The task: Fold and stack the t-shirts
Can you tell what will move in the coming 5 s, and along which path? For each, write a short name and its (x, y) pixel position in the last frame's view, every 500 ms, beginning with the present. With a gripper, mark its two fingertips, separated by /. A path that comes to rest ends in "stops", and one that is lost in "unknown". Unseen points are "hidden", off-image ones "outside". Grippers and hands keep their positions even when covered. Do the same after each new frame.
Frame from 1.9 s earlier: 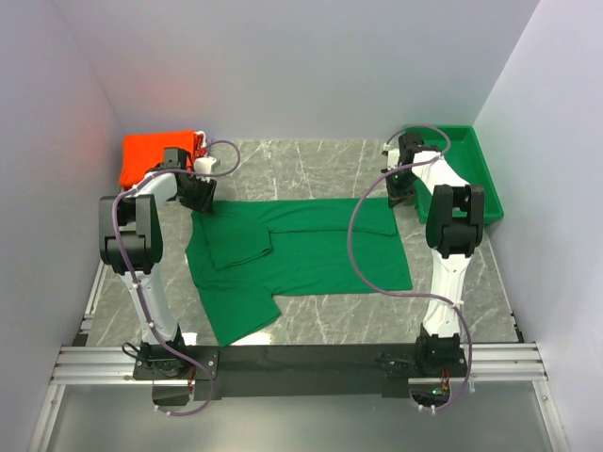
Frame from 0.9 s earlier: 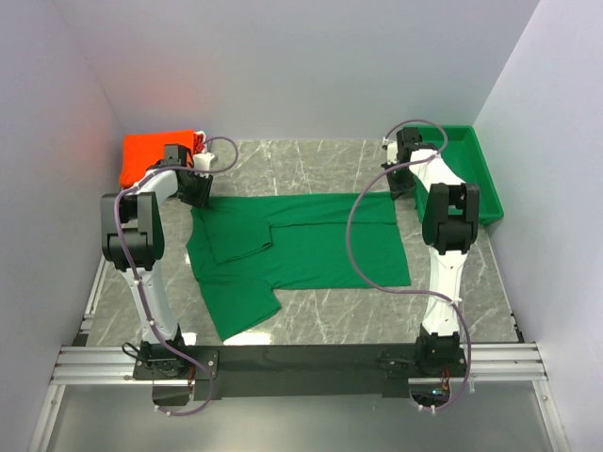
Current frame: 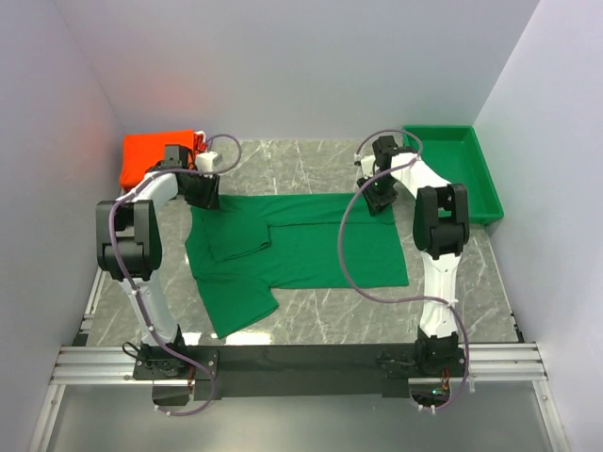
green t-shirt: (285, 250) (283, 233) (283, 233) (283, 233) (283, 233) (283, 233) (283, 233) (286, 234) (290, 226) (292, 219) (291, 217)
robot's left gripper: (211, 205)/(220, 208) (215, 193)/(224, 196) (207, 194)/(219, 202) (213, 274)/(219, 291) (218, 290)/(221, 307) (220, 295)/(221, 302) (220, 298)/(220, 298) (218, 295)/(218, 295) (213, 264)/(213, 264) (213, 199)/(213, 199) (218, 187)/(218, 187)
robot's right gripper: (371, 214)/(378, 211) (370, 194)/(380, 190) (378, 219)/(393, 207) (383, 270)/(392, 256) (385, 274)/(392, 261) (388, 272)/(395, 259) (391, 268)/(393, 264) (395, 269)/(395, 269) (397, 254)/(397, 254) (391, 217)/(391, 217) (384, 203)/(384, 203)

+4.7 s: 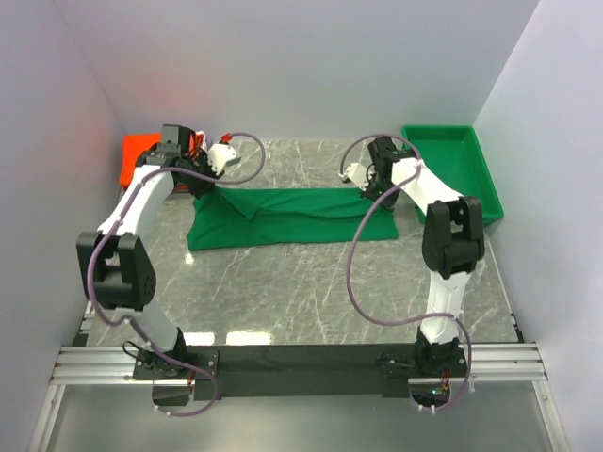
robot's left gripper: (214, 189)/(214, 189) (220, 190)/(220, 190) (219, 200)/(219, 200) (220, 231)/(221, 232) (222, 200)/(230, 210) (248, 218)/(254, 226) (250, 218)/(253, 222) (262, 217)/(262, 217) (266, 218)/(272, 224) (240, 216)/(243, 218) (239, 227)/(241, 228)
robot's right gripper: (387, 208)/(387, 208) (386, 204)/(386, 204) (385, 206)/(390, 196) (379, 206)/(386, 197) (377, 205)/(385, 197) (378, 206)/(385, 199) (382, 208)/(388, 202) (382, 208)/(389, 202) (381, 208)/(388, 202) (372, 208)/(375, 206) (380, 248)/(382, 247)

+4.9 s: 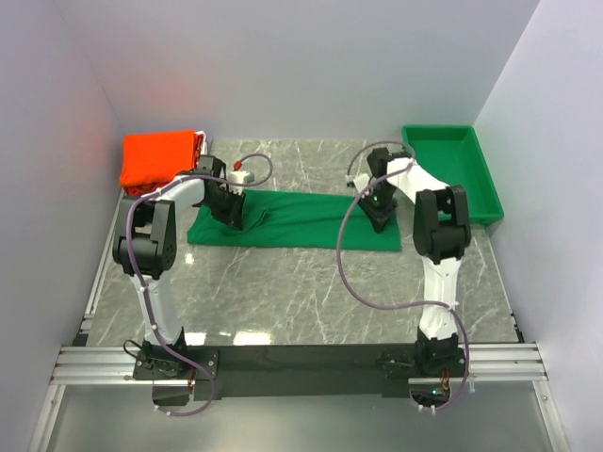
green t-shirt: (294, 220) (322, 232) (325, 231) (326, 236) (309, 239) (309, 239) (308, 237) (308, 237) (308, 237) (310, 239) (293, 225)
robot's left gripper: (239, 227)/(241, 228) (270, 194)/(273, 197) (258, 182)/(263, 185) (264, 192)/(267, 193) (261, 176)/(269, 179) (254, 161)/(263, 163) (246, 186)/(255, 186) (244, 189)/(253, 189) (248, 190)/(257, 189) (279, 209)/(282, 208) (276, 191)/(280, 191)
robot's right gripper: (377, 233)/(379, 231) (357, 305)/(358, 301) (362, 265)/(364, 263) (355, 278)/(356, 277) (303, 275)/(305, 272) (310, 168)/(312, 167) (293, 183)/(293, 183) (292, 203)/(292, 203) (296, 208)/(296, 208) (333, 243)/(333, 243) (319, 256)/(319, 256)

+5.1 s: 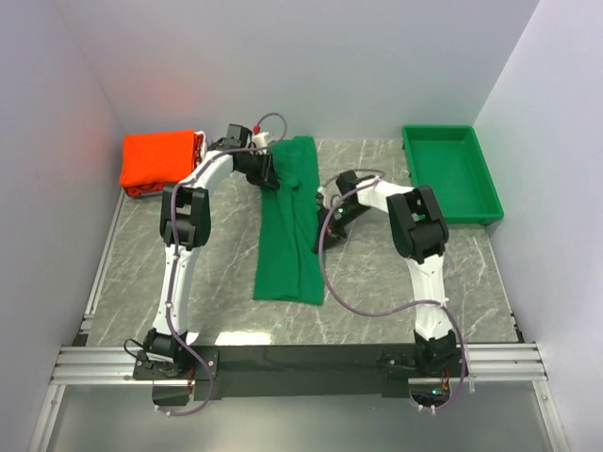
green t-shirt: (290, 222) (282, 218) (282, 218) (282, 218) (282, 219) (282, 220) (282, 224) (282, 224) (282, 210) (282, 200) (282, 194)
robot's left gripper: (274, 187)/(279, 187) (250, 183)/(259, 186) (229, 256)/(234, 276) (249, 286)/(249, 304) (250, 293)/(250, 300) (248, 298)/(248, 298) (250, 298)/(250, 298) (251, 296)/(251, 296) (249, 260)/(249, 260) (253, 208)/(253, 208) (253, 184)/(254, 189)
robot's right gripper: (313, 252)/(313, 252) (313, 242)/(316, 241) (318, 297)/(321, 279) (306, 303)/(306, 289) (306, 297)/(306, 296) (309, 300)/(309, 300) (306, 297)/(306, 297) (308, 291)/(308, 291) (308, 254)/(308, 254) (305, 204)/(305, 204) (306, 194)/(308, 181)

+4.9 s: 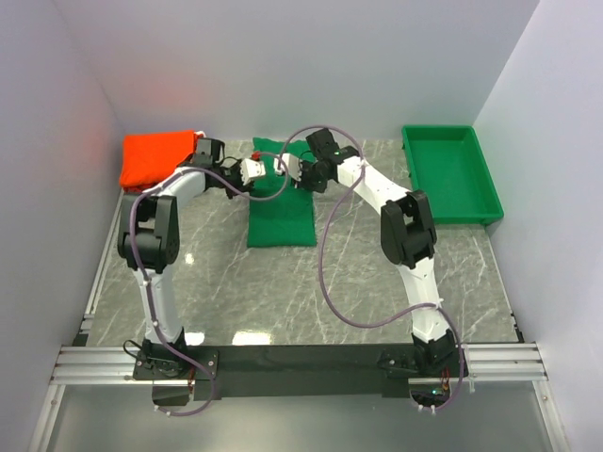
green t-shirt: (282, 194) (282, 194) (282, 194) (282, 194) (282, 195) (283, 207) (289, 249) (292, 250) (294, 242) (294, 241) (294, 251)
robot's left gripper: (254, 187)/(254, 189) (240, 192)/(243, 202) (249, 242)/(250, 254) (253, 241)/(253, 252) (253, 243)/(253, 243) (249, 250)/(249, 250) (244, 285)/(244, 285) (258, 233)/(258, 233) (254, 214)/(255, 221) (257, 202)/(261, 209) (263, 244)/(268, 245)
robot's right gripper: (306, 190)/(306, 187) (313, 194)/(317, 178) (310, 255)/(311, 242) (309, 250)/(309, 238) (307, 240)/(307, 240) (311, 245)/(311, 245) (321, 281)/(321, 281) (323, 235)/(323, 235) (317, 214)/(319, 204) (315, 216)/(317, 213) (311, 268)/(313, 267)

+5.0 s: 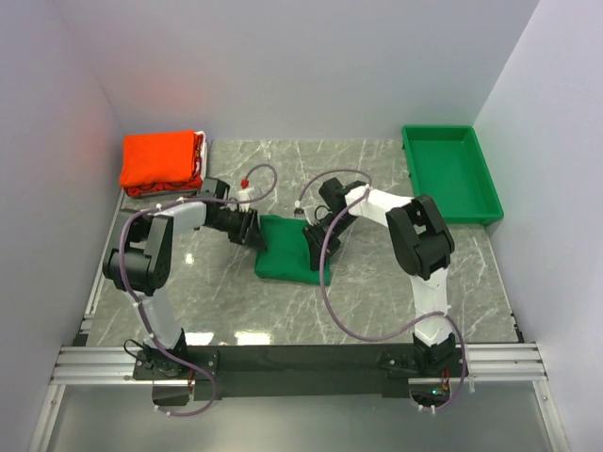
green t-shirt: (294, 251) (294, 251) (294, 251) (292, 251) (287, 240) (285, 237) (285, 230) stops
robot's left gripper: (263, 247)/(267, 248) (267, 217)/(271, 224) (281, 213)/(283, 217) (277, 227)/(280, 227) (268, 217)/(271, 216) (271, 242)/(275, 239) (268, 233)/(271, 232) (268, 257)/(271, 254) (255, 254)/(259, 252) (176, 164)/(207, 171) (153, 198)/(177, 187)
robot's right gripper: (311, 269)/(313, 268) (314, 203)/(317, 201) (307, 210)/(307, 210) (305, 224)/(305, 224) (309, 212)/(310, 213) (297, 248)/(298, 249) (304, 239)/(305, 239) (297, 260)/(298, 261) (316, 250)/(317, 251) (278, 236)/(285, 224) (258, 270)/(260, 261)

